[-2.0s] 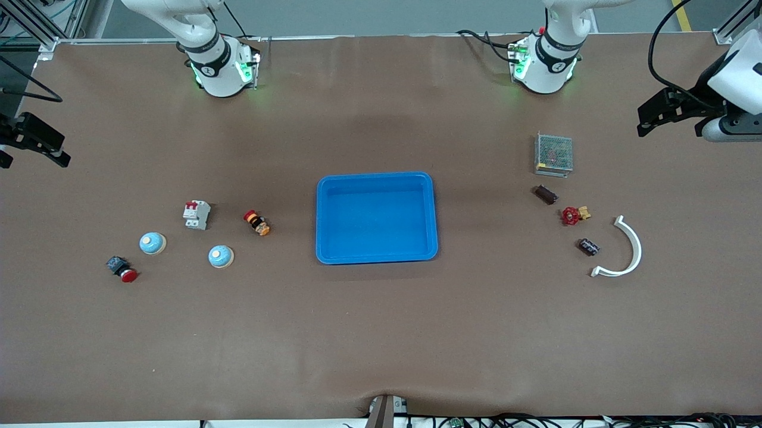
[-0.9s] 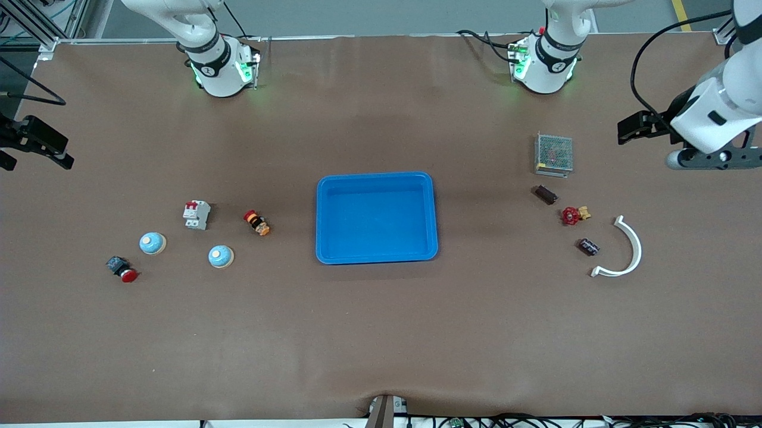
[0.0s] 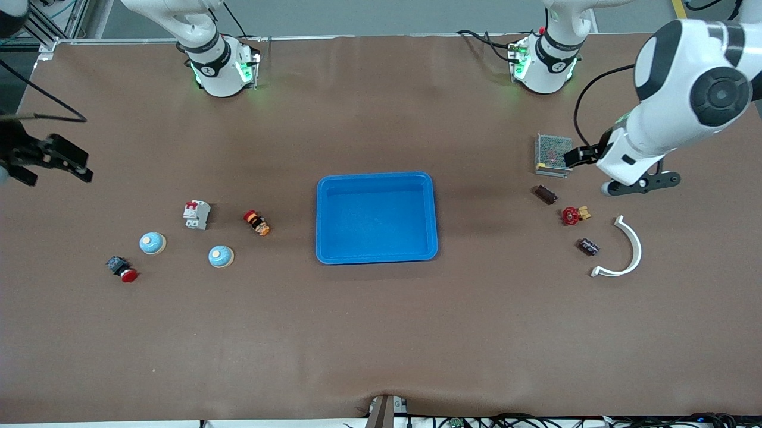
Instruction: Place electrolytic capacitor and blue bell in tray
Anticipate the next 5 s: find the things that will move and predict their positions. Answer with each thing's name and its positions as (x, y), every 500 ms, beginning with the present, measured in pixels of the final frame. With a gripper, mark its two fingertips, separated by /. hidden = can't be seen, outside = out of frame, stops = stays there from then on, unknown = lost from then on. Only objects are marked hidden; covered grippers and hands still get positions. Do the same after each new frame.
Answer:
dark brown cylindrical capacitor: (545, 194) (545, 194) (545, 194) (545, 194) (545, 194) (545, 194) (530, 199) (513, 206) (485, 212) (448, 210) (424, 206)
robot's left gripper: (570, 164)/(610, 157) (555, 169)/(589, 158) (540, 187)/(568, 170) (549, 198)/(571, 180) (548, 201)/(566, 185) (544, 204)/(559, 189) (545, 201)/(551, 195) (526, 213)/(533, 206) (489, 219)/(493, 210) (447, 218)/(449, 208) (427, 211)/(428, 201)
robot's right gripper: (41, 184)/(92, 181) (94, 236)/(139, 229) (131, 260)/(170, 252) (154, 263)/(190, 255) (179, 260)/(211, 252) (194, 262)/(225, 254) (201, 264)/(231, 256) (203, 263)/(233, 255) (205, 263)/(234, 255) stops

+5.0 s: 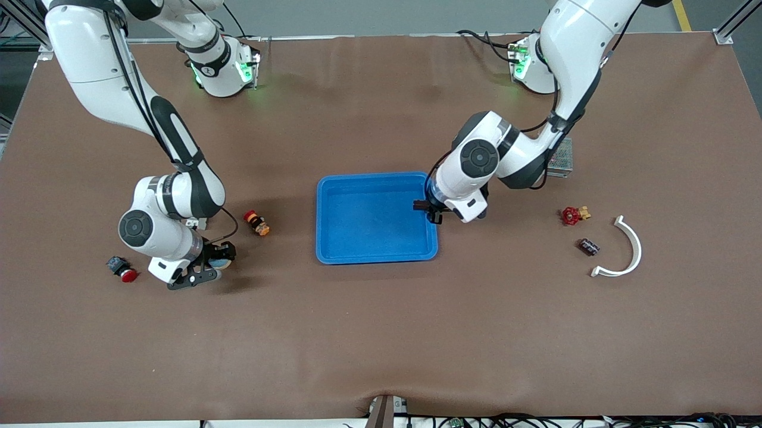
light blue bell: (220, 258) (215, 263) (203, 265) (240, 253) (280, 239) (313, 226) (341, 215) (350, 209) stops
robot's left gripper: (428, 212)/(428, 201) (415, 206)/(416, 196) (413, 205)/(414, 196) (415, 217)/(417, 192) (424, 238)/(426, 206) (459, 255)/(464, 222) (507, 256)/(517, 223) (536, 258)/(549, 227) (572, 261)/(586, 231) (589, 264)/(601, 235) (584, 263)/(595, 237)
robot's right gripper: (210, 263)/(231, 257) (207, 268)/(228, 262) (193, 270)/(216, 264) (230, 255)/(254, 256) (269, 238)/(294, 243) (301, 225)/(324, 232) (333, 211)/(355, 217) (341, 206)/(362, 212) stops

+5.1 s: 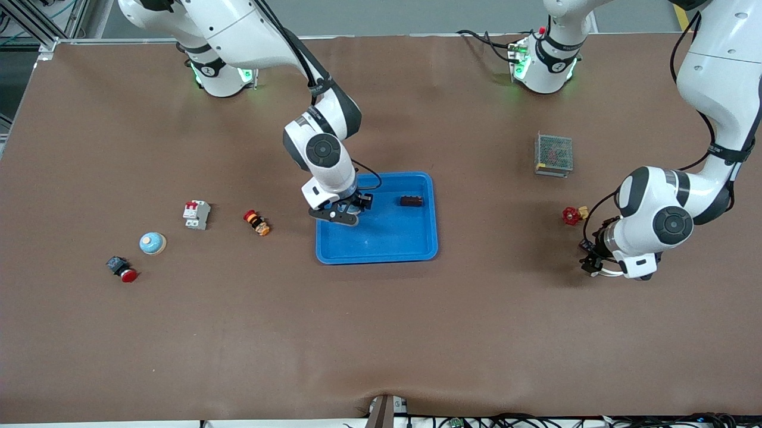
black electrolytic capacitor: (588, 246) (588, 246) (588, 249) (575, 260) (542, 261) (490, 252) (445, 241) (423, 233) (415, 231) stops
robot's left gripper: (584, 262)/(596, 237) (584, 254)/(591, 240) (585, 255)/(590, 245) (576, 267)/(581, 257) (541, 267)/(544, 256) (486, 257)/(489, 246) (441, 245)/(442, 234) (419, 237)/(421, 225) (409, 234)/(410, 224) (410, 234)/(411, 224) (410, 241)/(412, 222)
robot's right gripper: (342, 204)/(362, 208) (343, 205)/(364, 208) (339, 204)/(368, 209) (337, 196)/(367, 201) (319, 174)/(353, 179) (255, 163)/(294, 163) (181, 165)/(219, 159) (137, 182)/(174, 172) (118, 197)/(154, 187) (127, 217)/(160, 208) (129, 228)/(161, 220)

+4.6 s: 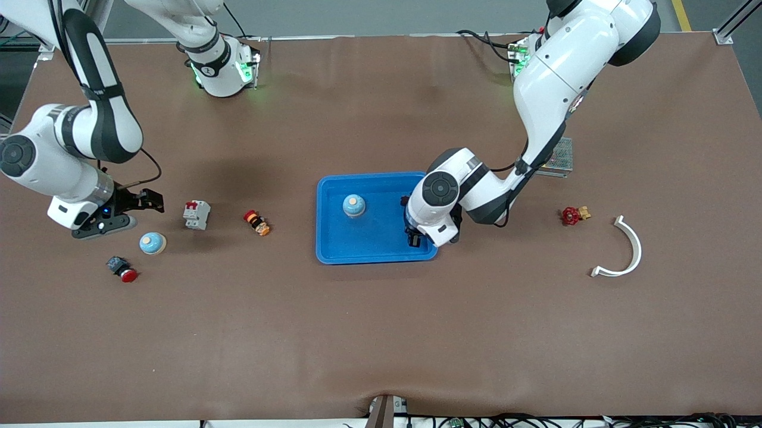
robot's left gripper: (410, 235)/(412, 224) (409, 244)/(412, 222) (430, 266)/(435, 233) (485, 257)/(505, 224) (549, 237)/(583, 211) (596, 210)/(641, 190) (621, 194)/(671, 179) (625, 180)/(678, 166) (631, 168)/(684, 157) (633, 159)/(686, 150) (631, 146)/(684, 139)
robot's right gripper: (128, 219)/(161, 210) (129, 228)/(161, 220) (125, 235)/(157, 228) (129, 244)/(160, 237) (132, 252)/(162, 244) (130, 251)/(160, 242) (132, 250)/(162, 241) stops

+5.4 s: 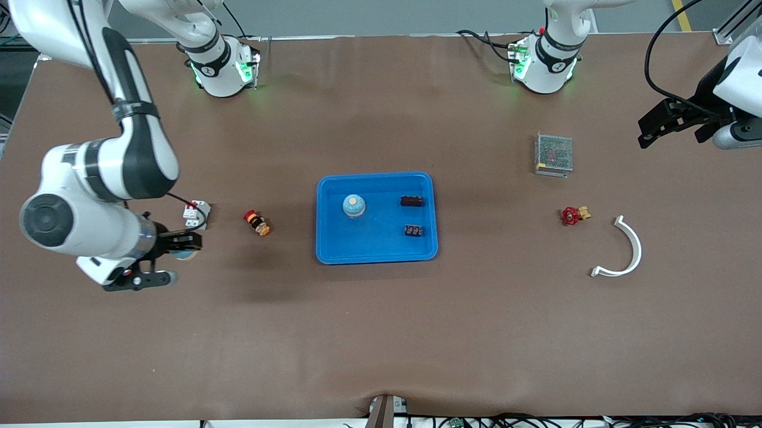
light blue bell: (183, 247) (254, 233) (309, 229) (338, 235) (345, 236) (352, 236) stops
robot's right gripper: (171, 249)/(198, 246) (243, 232)/(269, 234) (299, 226)/(323, 232) (328, 231)/(350, 237) (335, 234)/(357, 239) (341, 235)/(362, 240) (344, 236)/(365, 240) (344, 236)/(365, 240) (341, 234)/(370, 240) (334, 207)/(368, 214) (305, 146)/(344, 152)

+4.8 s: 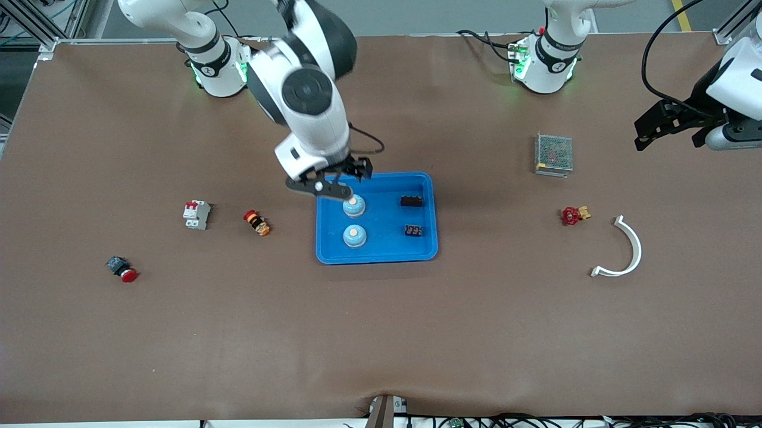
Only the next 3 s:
robot's right gripper: (322, 172)/(359, 179) (281, 121)/(322, 124) (200, 124)/(244, 123) (115, 150)/(161, 147) (65, 166)/(112, 162) (62, 177)/(109, 174) (62, 178)/(108, 174)

